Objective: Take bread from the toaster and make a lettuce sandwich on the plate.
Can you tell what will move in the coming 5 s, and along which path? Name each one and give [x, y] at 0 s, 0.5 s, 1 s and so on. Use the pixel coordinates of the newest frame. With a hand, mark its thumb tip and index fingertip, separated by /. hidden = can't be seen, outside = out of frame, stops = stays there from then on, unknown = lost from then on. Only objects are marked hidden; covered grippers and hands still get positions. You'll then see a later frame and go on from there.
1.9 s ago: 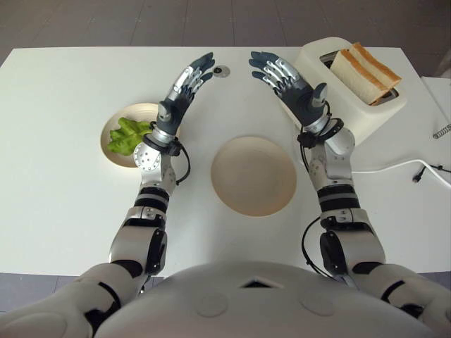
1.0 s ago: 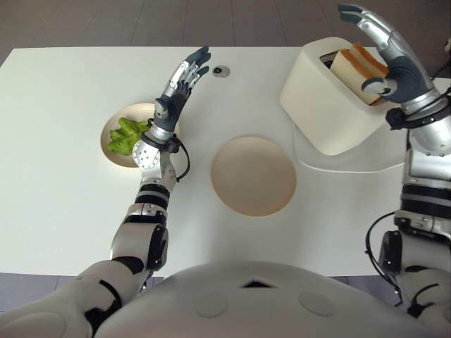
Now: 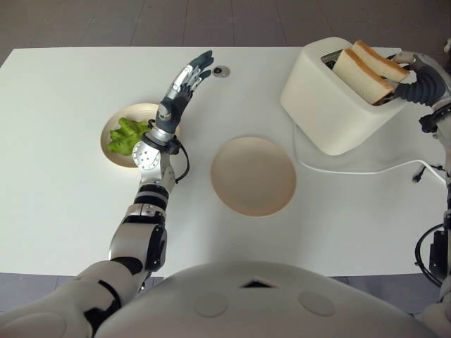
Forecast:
slice of white bread: [369, 73] [384, 30] [347, 43] [283, 136] [254, 182] [249, 188] stops
green lettuce leaf: [137, 137] [137, 137] [138, 137] [138, 137] [138, 140] [167, 145] [201, 161] [223, 183] [237, 199] [225, 194] [225, 194]
cream round plate: [140, 135] [140, 135] [140, 135] [140, 135] [135, 140] [132, 143] stops
beige round plate: [254, 176] [254, 176] [254, 176] [254, 177] [254, 185] [252, 191] stops
left robot hand: [163, 106]/[211, 51] [153, 111]/[189, 57] [156, 135]/[157, 91] [149, 143]/[141, 112] [140, 138]/[136, 125] [168, 135]/[171, 129] [201, 151]/[212, 138] [221, 177]/[243, 151] [234, 192]/[260, 161] [220, 167]/[230, 151] [215, 170]/[240, 125]
right robot hand: [388, 82]/[390, 58] [408, 15]/[420, 12] [376, 28]/[391, 22] [290, 118]/[304, 105] [257, 159]/[259, 148] [274, 148]/[251, 127] [293, 134]/[252, 104] [306, 127]/[257, 93] [317, 121]/[261, 85] stops

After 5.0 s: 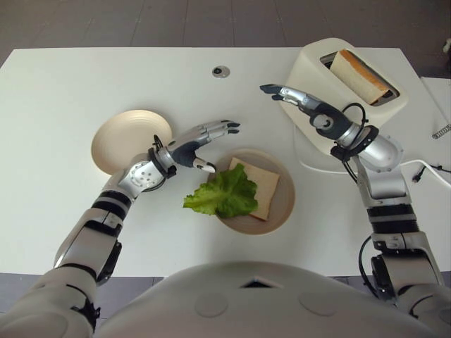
slice of white bread: [354, 83] [354, 83] [354, 83] [354, 83] [354, 83] [354, 83] [354, 83] [353, 83] [358, 69] [370, 42] [295, 124]
green lettuce leaf: [225, 194] [225, 196] [226, 195] [233, 192] [239, 190] [244, 187] stops
left robot hand: [215, 170]/[240, 125] [228, 175]/[233, 163] [233, 170]/[239, 162] [240, 171]/[249, 150] [248, 172]/[260, 137] [251, 169]/[265, 123] [238, 152]/[247, 103] [227, 139]/[233, 87] [227, 140]/[232, 89] [218, 141]/[231, 88] [180, 150]/[232, 86]
right robot hand: [315, 123]/[260, 87] [314, 125]/[260, 89] [314, 125]/[260, 91] [312, 126]/[259, 92] [309, 126]/[258, 93] [313, 121]/[269, 88] [343, 95]/[331, 61] [362, 78]/[376, 43] [352, 79]/[366, 49] [382, 27]/[394, 24] [303, 107]/[308, 97]

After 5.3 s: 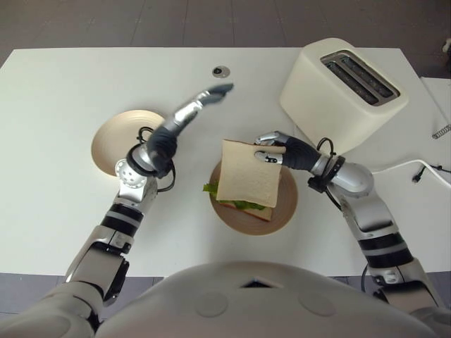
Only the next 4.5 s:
slice of white bread: [250, 189] [253, 185] [255, 180] [257, 176] [259, 173] [260, 170] [255, 162] [236, 128] [233, 122] [230, 118]
slice of white bread: [250, 173] [252, 176] [254, 178] [255, 172] [256, 165] [256, 161] [251, 154] [232, 119] [229, 113] [226, 109]
green lettuce leaf: [244, 188] [247, 185] [251, 182] [253, 177] [255, 172] [256, 169] [251, 161] [232, 126] [228, 120] [225, 116]
beige round plate: [254, 192] [256, 188] [259, 183] [260, 179] [261, 175] [261, 173] [256, 164] [237, 126] [233, 119] [231, 115]
left robot hand: [158, 155]/[233, 85] [183, 185]/[243, 137] [208, 215]/[254, 188] [214, 211]/[248, 193] [219, 208]/[242, 198] [221, 210]/[233, 205] [216, 209]/[222, 203] [208, 165]/[220, 151] [162, 136]/[203, 86] [135, 119]/[193, 47]
right robot hand: [255, 154]/[257, 141] [256, 157]/[259, 144] [257, 161]/[260, 148] [283, 170]/[280, 159] [309, 180]/[299, 170] [325, 193]/[311, 185] [311, 201]/[300, 194] [268, 163]/[254, 150] [311, 119]/[264, 77] [336, 93]/[269, 34]

